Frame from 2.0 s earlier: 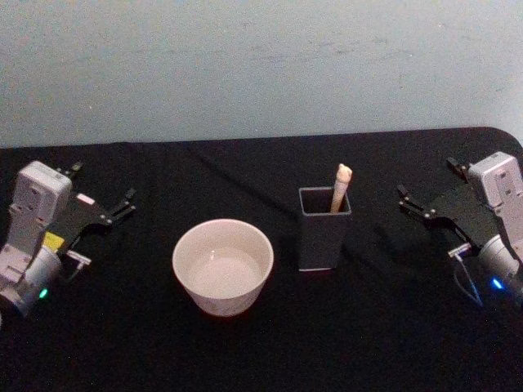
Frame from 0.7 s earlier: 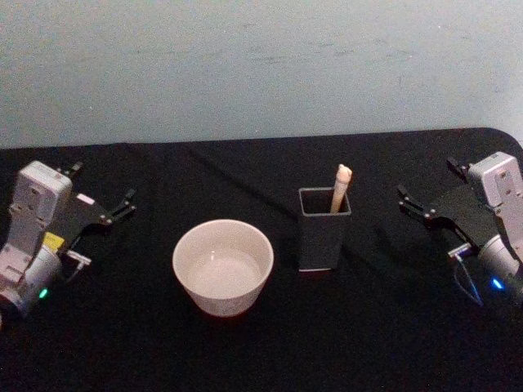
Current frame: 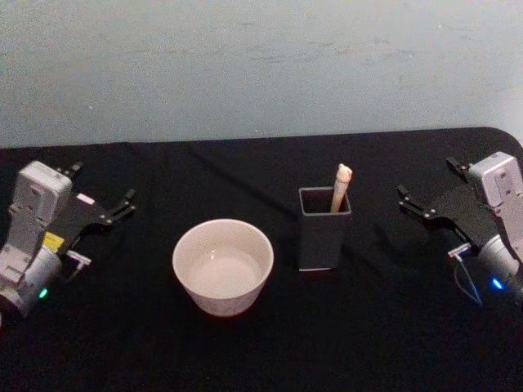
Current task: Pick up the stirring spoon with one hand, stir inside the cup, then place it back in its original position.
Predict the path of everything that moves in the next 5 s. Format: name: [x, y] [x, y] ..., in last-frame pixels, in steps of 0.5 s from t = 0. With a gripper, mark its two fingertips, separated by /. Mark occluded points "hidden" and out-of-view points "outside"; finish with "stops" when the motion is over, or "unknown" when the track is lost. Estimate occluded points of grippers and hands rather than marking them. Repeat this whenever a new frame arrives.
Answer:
metal spoon with beige handle: [333, 212] [333, 212] [333, 212] [333, 212] [333, 212] [333, 212] [333, 212] [333, 212] [333, 210] [331, 192] [336, 143]
robot's right gripper: [404, 190]/[451, 163] [391, 189]/[437, 164] [363, 199]/[402, 176] [332, 198]/[370, 174] [320, 190]/[358, 166] [318, 186]/[355, 162] [320, 184]/[353, 162] [328, 178]/[344, 168] [333, 176]/[341, 170] [332, 157]/[341, 151] [351, 98]/[360, 91]

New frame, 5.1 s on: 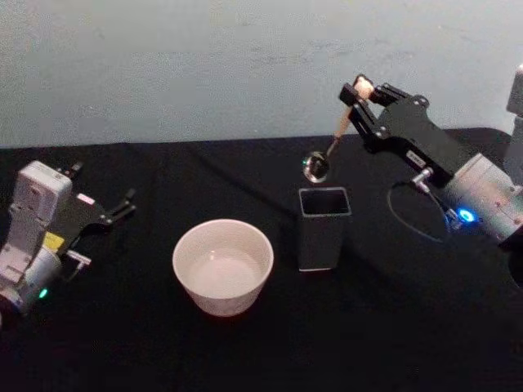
metal spoon with beige handle: [337, 133] [283, 148] [246, 193] [232, 218] [227, 228] [233, 231] [236, 239] [217, 252] [223, 228] [235, 230] [233, 253]
robot's right gripper: [350, 93]/[360, 87] [291, 106]/[300, 98] [243, 164]/[250, 154] [226, 191]/[233, 181] [220, 204]/[226, 193] [225, 202]/[232, 191] [235, 224]/[241, 212] [208, 227]/[214, 215] [216, 202]/[222, 191] [233, 200]/[240, 190] [227, 235]/[233, 222]

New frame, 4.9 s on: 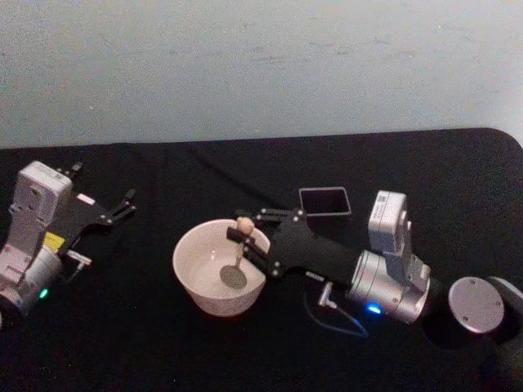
metal spoon with beige handle: [239, 253] [212, 250] [221, 230] [234, 232] [232, 249] [218, 252] [225, 233] [221, 239] [217, 245] [216, 245] [225, 226]
robot's right gripper: [232, 229]/[238, 217] [204, 227]/[211, 215] [214, 201]/[221, 190] [230, 200]/[237, 190] [228, 231]/[235, 220] [204, 225]/[211, 214] [216, 207]/[224, 196] [231, 207]/[238, 196] [224, 241]/[230, 229] [203, 220]/[210, 209] [216, 201]/[224, 191]

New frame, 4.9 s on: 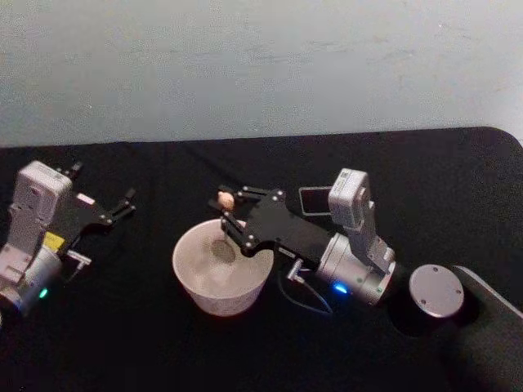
metal spoon with beige handle: [224, 228] [230, 218] [240, 171] [272, 164] [305, 158] [337, 151] [333, 166] [330, 188] [329, 200] [331, 205] [332, 210]
robot's right gripper: [215, 203]/[222, 192] [222, 192]/[230, 182] [237, 143]/[246, 133] [278, 96]/[288, 87] [327, 95]/[337, 86] [340, 114]/[349, 106] [336, 128]/[345, 122] [333, 150]/[342, 145] [330, 167]/[339, 163] [332, 174]/[342, 170] [333, 177]/[342, 173]

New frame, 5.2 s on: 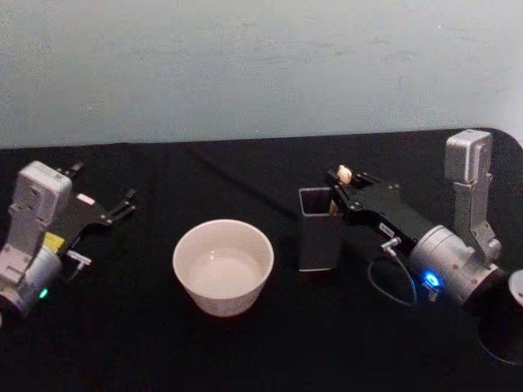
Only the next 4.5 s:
robot's right gripper: [333, 176]/[342, 172] [324, 178]/[348, 168] [316, 183]/[357, 165] [352, 125]/[399, 110] [365, 185]/[411, 168] [359, 206]/[403, 188] stops

